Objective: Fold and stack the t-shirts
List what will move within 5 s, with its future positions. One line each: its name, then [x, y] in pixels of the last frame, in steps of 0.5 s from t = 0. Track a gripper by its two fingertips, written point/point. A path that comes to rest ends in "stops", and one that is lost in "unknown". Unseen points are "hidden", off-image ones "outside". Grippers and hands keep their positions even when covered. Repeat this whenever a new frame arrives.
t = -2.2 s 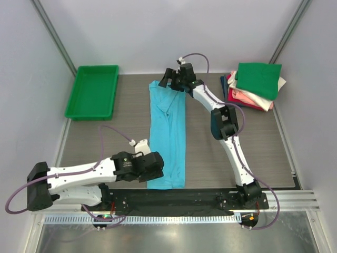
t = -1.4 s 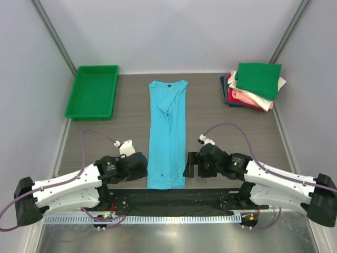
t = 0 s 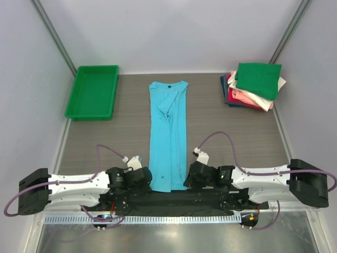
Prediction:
turquoise t-shirt: [168, 136] [170, 132] [170, 119] [169, 117] [169, 116] [169, 116] [169, 116] [169, 116] [170, 123] [172, 135] [171, 135]
robot's left gripper: [150, 188]/[150, 188] [157, 174]/[157, 174] [150, 141]/[150, 141] [150, 125]/[150, 125] [150, 103]/[161, 99] [142, 134]/[152, 130] [147, 149]/[155, 145] [150, 149]/[156, 146] [156, 149]/[156, 149] [156, 164]/[156, 164] [154, 158]/[154, 158]
robot's right gripper: [185, 184]/[185, 184] [188, 171]/[188, 171] [191, 135]/[191, 135] [187, 121]/[187, 121] [182, 93]/[195, 97] [184, 136]/[196, 139] [184, 145]/[191, 147] [186, 148]/[188, 148] [188, 150]/[188, 151] [198, 160]/[198, 160] [199, 156]/[199, 156]

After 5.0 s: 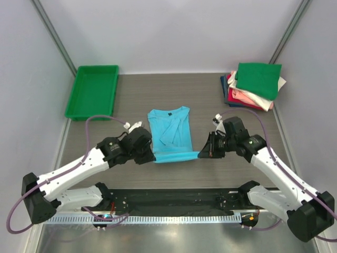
turquoise t-shirt: [171, 135] [169, 130] [169, 127] [169, 124] [170, 123] [170, 123] [168, 124] [164, 127] [169, 128] [193, 115] [212, 95]
robot's left gripper: [154, 158]/[154, 158] [147, 132]/[147, 132] [149, 114]/[149, 114] [151, 111]/[151, 111] [142, 104]/[151, 100] [129, 129]/[138, 126] [122, 139]/[131, 136] [120, 147]/[129, 145] [116, 144]/[125, 142] stops
robot's right gripper: [199, 156]/[199, 156] [191, 127]/[191, 127] [189, 115]/[189, 115] [188, 111]/[188, 111] [191, 107]/[205, 112] [190, 120]/[203, 125] [181, 109]/[192, 113] [179, 118]/[179, 118] [186, 120]/[186, 120] [202, 97]/[202, 97] [217, 78]/[217, 78]

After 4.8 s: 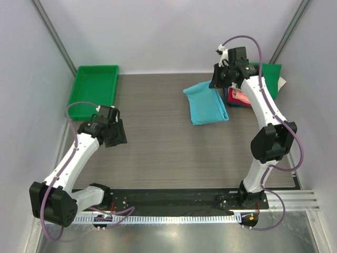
turquoise t-shirt: [206, 104] [221, 81] [244, 68] [248, 68] [254, 80] [257, 76] [260, 74] stops
robot's left gripper: [117, 144]/[125, 142] [118, 145]/[126, 142] [120, 146]/[128, 144] [120, 146]/[128, 144] [122, 147]/[129, 145] [122, 148]/[130, 146] [122, 148]/[130, 147] [122, 148]/[130, 146] [121, 145]/[129, 144] [113, 144]/[131, 140] [96, 135]/[115, 129]
robot's right gripper: [211, 87]/[211, 87] [229, 65]/[229, 65] [251, 49]/[252, 49] [259, 49]/[259, 49] [267, 64]/[267, 65] [271, 61]/[272, 61] [273, 63]/[274, 63] [271, 63]/[282, 71] [302, 33]/[315, 47] [202, 96]/[216, 101] [170, 147]/[184, 143]

